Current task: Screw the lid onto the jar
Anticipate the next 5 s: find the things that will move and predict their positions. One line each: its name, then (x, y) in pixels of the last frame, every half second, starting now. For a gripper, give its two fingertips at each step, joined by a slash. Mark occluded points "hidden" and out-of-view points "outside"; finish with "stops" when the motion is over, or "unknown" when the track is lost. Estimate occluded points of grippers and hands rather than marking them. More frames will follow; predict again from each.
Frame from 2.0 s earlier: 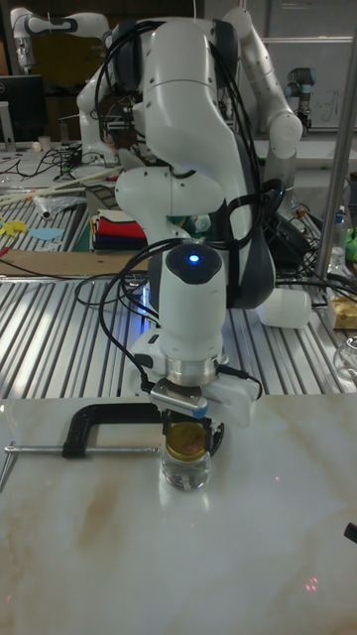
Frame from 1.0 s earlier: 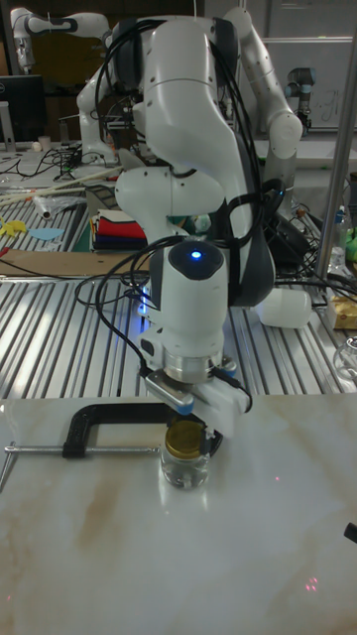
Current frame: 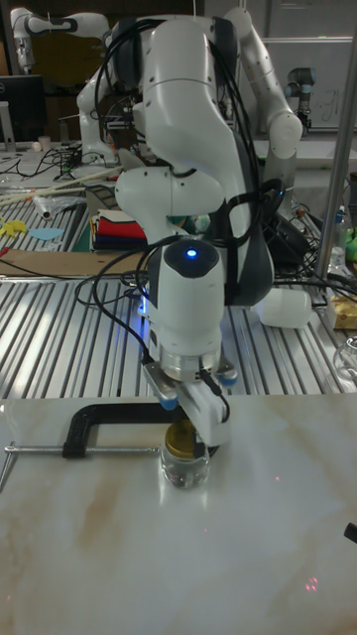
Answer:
robot gripper: (175, 426)/(199, 456) (180, 425)/(194, 457) (185, 424)/(190, 458) (188, 425)/(184, 458) (192, 426)/(179, 458) (192, 426)/(179, 458) (191, 425)/(178, 458) (192, 426)/(179, 460) stops

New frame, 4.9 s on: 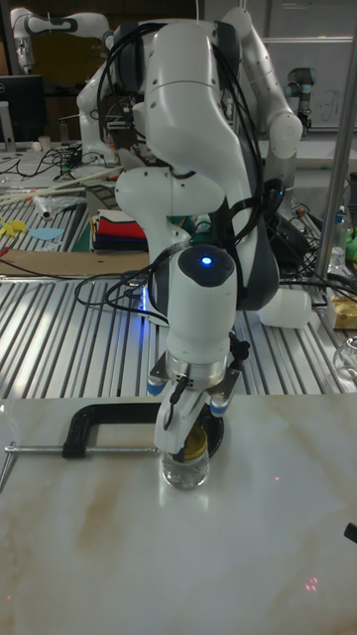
robot gripper: (194, 427)/(178, 460) (194, 425)/(178, 462) (195, 424)/(177, 464) (196, 420)/(179, 463) (195, 414)/(185, 458) (195, 407)/(192, 453) (192, 408)/(198, 452) (189, 408)/(206, 451) (184, 409)/(211, 449) (179, 412)/(216, 447) (175, 414)/(217, 447)

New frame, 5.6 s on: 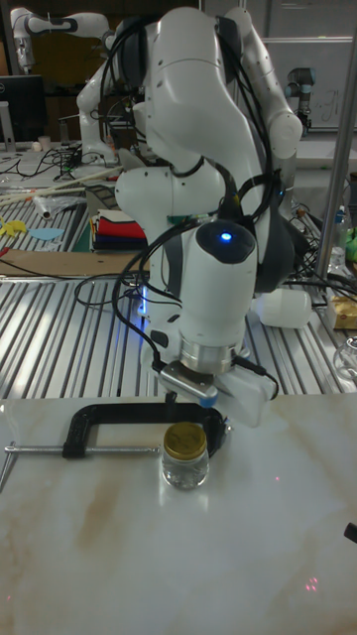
robot gripper: (170, 416)/(219, 447) (166, 423)/(220, 448) (163, 433)/(218, 447) (160, 444)/(216, 445) (157, 455)/(214, 444) (159, 450)/(216, 443) (160, 446)/(217, 442) (161, 442)/(218, 441) (160, 440)/(217, 439) (159, 441)/(215, 439) (158, 442)/(214, 440)

